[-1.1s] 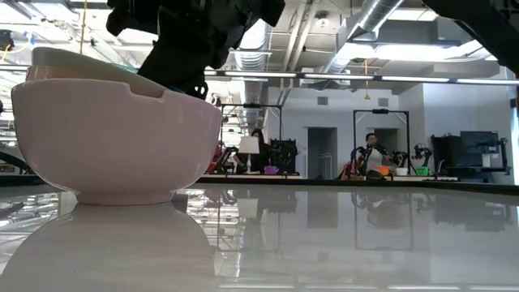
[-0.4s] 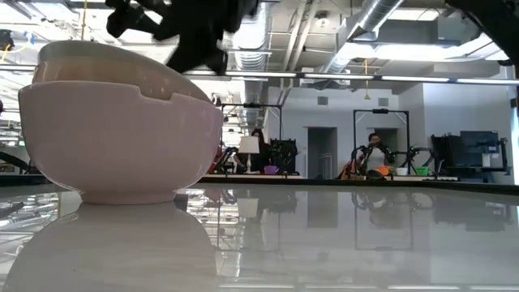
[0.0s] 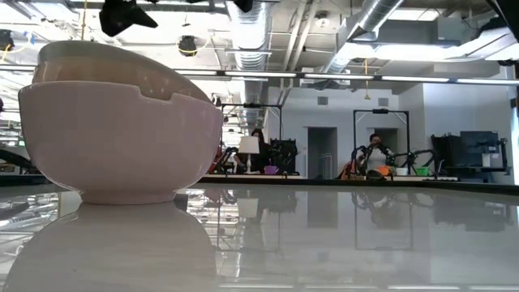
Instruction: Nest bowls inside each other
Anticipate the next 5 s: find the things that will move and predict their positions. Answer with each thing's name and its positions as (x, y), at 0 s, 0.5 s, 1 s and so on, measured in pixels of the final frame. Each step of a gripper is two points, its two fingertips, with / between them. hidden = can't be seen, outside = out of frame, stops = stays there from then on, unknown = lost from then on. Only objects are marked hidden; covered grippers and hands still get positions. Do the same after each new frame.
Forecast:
beige bowl: (121, 119) (121, 119) (121, 119) (121, 119) (121, 119) (121, 123) (122, 130) stops
pale green bowl: (120, 102) (120, 102) (120, 102) (120, 102) (120, 102) (121, 108) (122, 116) stops
robot's left gripper: (157, 25)/(158, 4) (123, 21)/outside (122, 8)/outside (112, 15)/outside (107, 17)/(107, 17) (106, 54)/(106, 54) (116, 30)/(116, 30) (128, 6)/(128, 6) (125, 39)/(125, 39) (121, 61)/(121, 61) (122, 61)/(122, 61)
robot's right gripper: outside outside outside outside outside outside outside outside (399, 11)/(398, 17) (410, 60)/(410, 60) (422, 95)/(422, 95)

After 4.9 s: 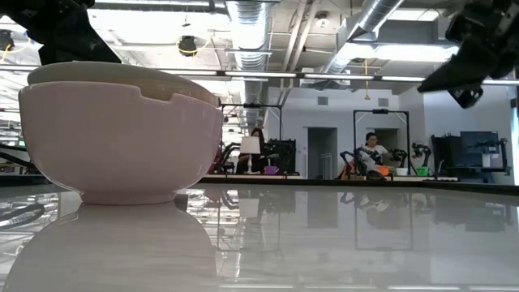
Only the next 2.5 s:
robot's left gripper: (122, 60)/(122, 60) (121, 83)/(121, 83) (114, 111)/(114, 111) (115, 103)/(115, 103) stops
robot's right gripper: (419, 86)/(419, 86) (431, 120)/(431, 120) stops

